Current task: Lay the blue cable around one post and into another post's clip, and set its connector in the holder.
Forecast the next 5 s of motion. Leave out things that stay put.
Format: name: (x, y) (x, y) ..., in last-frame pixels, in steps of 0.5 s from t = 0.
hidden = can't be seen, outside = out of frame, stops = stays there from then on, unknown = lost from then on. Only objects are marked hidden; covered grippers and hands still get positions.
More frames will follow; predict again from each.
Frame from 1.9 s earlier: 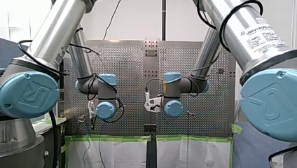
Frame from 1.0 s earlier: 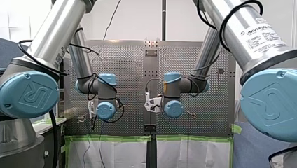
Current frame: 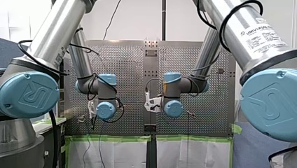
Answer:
thin blue cable: (102, 130) (102, 130) (102, 130) (102, 130) (102, 131) (102, 133) (99, 135) (103, 131) (107, 124) (103, 118) (97, 111)
robot's left gripper: (117, 102) (117, 102) (117, 102) (117, 102) (117, 102) (115, 109) (114, 113) (120, 105) (118, 98) (111, 89) (104, 80)
robot's right gripper: (161, 100) (161, 100) (161, 100) (161, 100) (161, 100) (158, 110) (159, 120) (156, 111) (154, 95) (155, 78) (153, 65)

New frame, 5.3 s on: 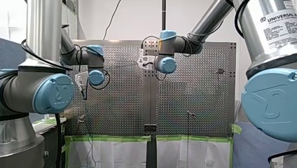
thin blue cable: (94, 108) (93, 101) (90, 97) (88, 94) (86, 89) (85, 86) (83, 85) (83, 88) (84, 91) (85, 92) (87, 94)
robot's left gripper: (99, 73) (97, 59) (93, 58) (85, 54) (84, 45) (83, 39) (79, 40) (81, 48) (82, 52) (84, 58) (85, 58)
robot's right gripper: (151, 62) (147, 54) (141, 53) (140, 46) (135, 39) (130, 37) (128, 37) (127, 41) (128, 48) (132, 49) (136, 59)

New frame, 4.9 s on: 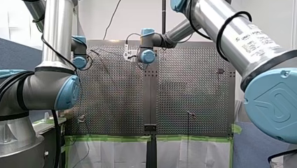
thin blue cable: (86, 93) (88, 94) (90, 94) (92, 94) (93, 95) (96, 95) (99, 94) (105, 92) (112, 89) (120, 90) (127, 92)
robot's left gripper: (85, 58) (87, 61) (89, 61) (90, 62) (88, 64) (91, 67) stops
robot's right gripper: (135, 57) (139, 63) (143, 67) (144, 71) (148, 78) (153, 84) (160, 90) (173, 102) (190, 122) (204, 142) (219, 156)

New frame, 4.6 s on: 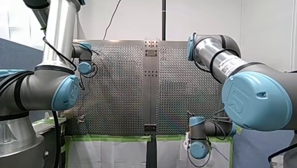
thin blue cable: (122, 90) (129, 93) (133, 96) (131, 98) (129, 96) (128, 93) (128, 91) stops
robot's right gripper: (207, 146) (220, 157) (229, 167) (227, 159) (212, 147) (211, 135) (213, 120) (219, 112) (220, 120) stops

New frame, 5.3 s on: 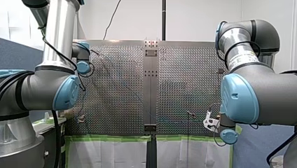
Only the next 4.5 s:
robot's left gripper: (86, 69) (89, 67) (89, 67) (89, 65) (89, 64) (87, 57) (82, 39) (85, 21) (93, 27) (95, 34)

